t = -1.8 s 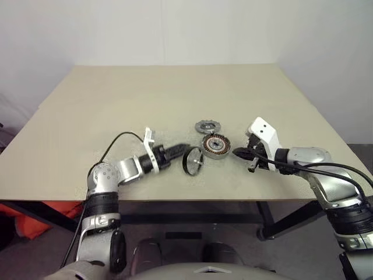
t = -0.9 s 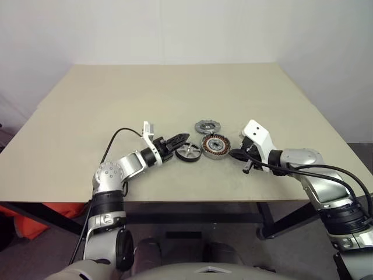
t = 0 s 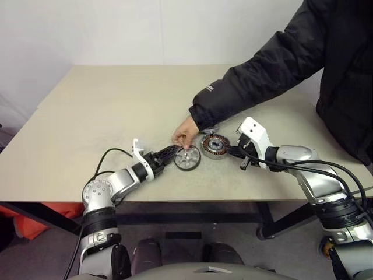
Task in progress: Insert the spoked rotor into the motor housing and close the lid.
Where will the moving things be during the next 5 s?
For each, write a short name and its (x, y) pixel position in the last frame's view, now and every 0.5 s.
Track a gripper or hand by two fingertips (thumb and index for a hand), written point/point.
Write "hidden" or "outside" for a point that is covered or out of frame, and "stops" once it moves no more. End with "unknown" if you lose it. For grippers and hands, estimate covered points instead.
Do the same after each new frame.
spoked rotor: (187, 158) (159, 134) (158, 133) (161, 133) (164, 133) (164, 132) (162, 132) (162, 132) (163, 132) (191, 121) (221, 136)
grey round motor lid: (207, 127) (207, 127) (207, 127) (210, 127) (212, 128) (212, 128) (211, 128) (210, 128) (210, 128) (214, 128) (215, 128)
left gripper: (182, 146)/(180, 150) (178, 145)/(175, 149) (152, 131)/(151, 135) (155, 129)/(155, 133) (158, 127)/(158, 131) (163, 127)/(162, 132) (165, 129)/(164, 135) (163, 132)/(163, 137) (161, 134)/(162, 138) (189, 123)/(188, 128) (217, 136)/(215, 141)
right gripper: (226, 150)/(228, 148) (224, 149)/(226, 146) (221, 150)/(223, 148) (219, 149)/(222, 147) (218, 149)/(220, 146) (218, 150)/(220, 148) (218, 152)/(220, 149) (218, 149)/(220, 147) (217, 148)/(220, 145) (233, 149)/(235, 146) (248, 159)/(252, 156)
human hand on the right: (186, 148)/(178, 144) (178, 100)/(171, 99) outside outside outside outside outside outside outside outside outside

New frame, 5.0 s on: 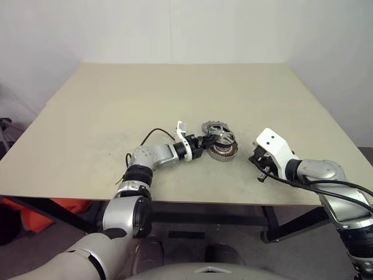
spoked rotor: (221, 136) (225, 139) (228, 141) (228, 144) (226, 145) (223, 146) (221, 146) (219, 145) stops
left gripper: (217, 136)/(215, 141) (220, 138)/(219, 143) (224, 140)/(222, 145) (219, 138)/(217, 143) (208, 133)/(206, 137) (196, 128)/(194, 132) (180, 130)/(178, 134) (177, 133)/(177, 137) (181, 136)/(183, 142) (184, 139)/(190, 147) (187, 146)/(193, 155)
right gripper: (248, 159)/(252, 156) (249, 159)/(253, 156) (250, 160)/(254, 156) (245, 155)/(249, 152) (236, 147)/(239, 144) (227, 139)/(230, 137) (217, 144)/(220, 141) (218, 144)/(220, 140) (229, 147)/(229, 137) (240, 150)/(237, 135) (237, 153)/(233, 137)

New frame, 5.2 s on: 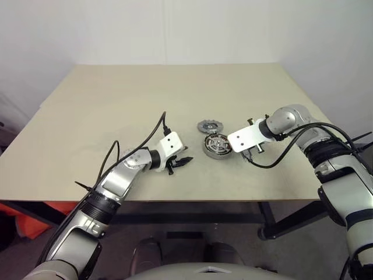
spoked rotor: (218, 144) (217, 141) (217, 137) (217, 132) (199, 138) (186, 140) (180, 143) (181, 143) (182, 143) stops
motor housing with copper coils: (218, 146) (218, 144) (217, 139) (216, 135) (197, 140) (185, 142) (180, 145) (181, 145) (182, 144) stops
grey round motor lid: (210, 127) hidden hidden hidden (227, 147) (216, 148) (207, 151) hidden hidden hidden (201, 125)
left gripper: (188, 148)/(194, 157) (184, 148)/(191, 158) (180, 148)/(187, 157) (177, 147)/(184, 156) (160, 147)/(168, 155) (153, 151)/(160, 159) (153, 149)/(160, 157) (154, 147)/(163, 155) (157, 147)/(165, 155) stops
right gripper: (235, 154)/(230, 139) (231, 152)/(228, 138) (226, 147)/(224, 137) (221, 142)/(221, 135) (198, 147)/(201, 141) (181, 146)/(182, 141) (172, 145)/(175, 140) (174, 141)/(178, 132) (182, 141)/(188, 132) (190, 143)/(196, 135) (195, 145)/(202, 136)
human hand on the right: outside outside outside outside outside (234, 127)/(226, 124) (218, 151)/(210, 143) (210, 133)/(201, 127) (205, 135)/(188, 131) (200, 139)/(172, 136) (199, 143)/(169, 138)

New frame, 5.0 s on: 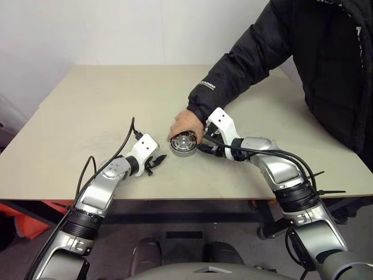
spoked rotor: (184, 142) (144, 134) (143, 144) (145, 148) stops
motor housing with copper coils: (184, 143) (144, 136) (143, 146) (145, 150) stops
grey round motor lid: (201, 125) (156, 121) (141, 127) (138, 131) stops
left gripper: (159, 147)/(167, 155) (158, 145)/(166, 153) (153, 141)/(162, 148) (146, 139)/(156, 146) (139, 140)/(145, 150) (133, 142)/(136, 160) (134, 142)/(134, 160) (139, 144)/(136, 164) (139, 145)/(134, 166) (138, 144)/(132, 164) (140, 145)/(135, 161)
right gripper: (195, 145)/(202, 136) (194, 145)/(201, 136) (193, 146)/(200, 137) (197, 150)/(203, 140) (206, 163)/(209, 149) (207, 161)/(209, 148) (205, 160)/(209, 147) (204, 160)/(210, 147) (204, 158)/(210, 146) stops
human hand on the right: (199, 143)/(169, 138) (157, 135)/(128, 130) (164, 131)/(135, 130) (205, 83)/(199, 79) outside outside outside outside outside outside outside

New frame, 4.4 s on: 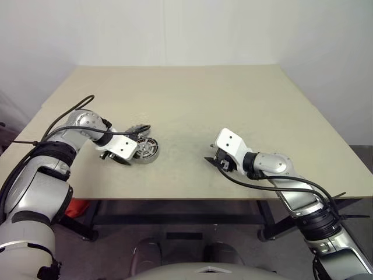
spoked rotor: (145, 148) (146, 147) (147, 145) (150, 139) (160, 139) (171, 139) (182, 138) (183, 137) (183, 139) stops
motor housing with copper coils: (145, 150) (146, 148) (147, 147) (150, 143) (161, 142) (171, 142) (182, 141) (183, 141) stops
grey round motor lid: (138, 131) (138, 131) (138, 131) (140, 129) (161, 129) (181, 129) (200, 129) stops
left gripper: (138, 144)/(131, 165) (140, 145)/(134, 161) (142, 145)/(138, 158) (145, 143)/(142, 151) (155, 139)/(152, 145) (165, 135)/(162, 140) (175, 131)/(173, 135) (176, 130)/(174, 134) (181, 131)/(177, 136) (176, 129)/(171, 139) (182, 122)/(184, 131)
right gripper: (203, 157)/(210, 145) (205, 156)/(211, 145) (206, 156)/(213, 144) (207, 155)/(214, 143) (209, 159)/(217, 147) (211, 162)/(219, 151) (213, 165)/(221, 155) (214, 168)/(222, 157) (214, 168)/(223, 156) (207, 153)/(216, 143) (197, 149)/(201, 136)
human hand on the left: outside outside outside outside outside outside (2, 124)/(39, 110) (22, 128)/(56, 116) (14, 135)/(50, 123) outside outside

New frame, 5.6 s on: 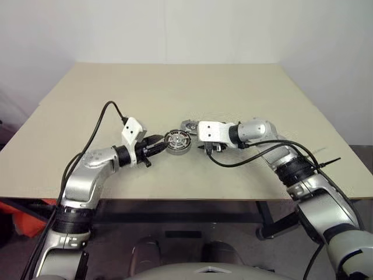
grey round motor lid: (192, 127) (187, 127) (185, 127) hidden hidden hidden (209, 136) (209, 136) (209, 136) (206, 131) (187, 114)
left gripper: (164, 136)/(170, 143) (165, 138)/(172, 143) (161, 141)/(168, 145) (157, 140)/(166, 144) (156, 140)/(164, 144) (158, 132)/(166, 136) (162, 121)/(170, 125) (161, 116)/(168, 120) (162, 117)/(169, 121) (157, 120)/(164, 124) (154, 124)/(162, 128)
right gripper: (197, 147)/(198, 132) (188, 151)/(183, 137) (183, 151)/(179, 139) (184, 146)/(181, 136) (187, 150)/(181, 136) (193, 141)/(194, 131) (199, 129)/(211, 125) (217, 136)/(221, 143) (211, 137)/(216, 148) (195, 124)/(195, 132) (182, 114)/(184, 118)

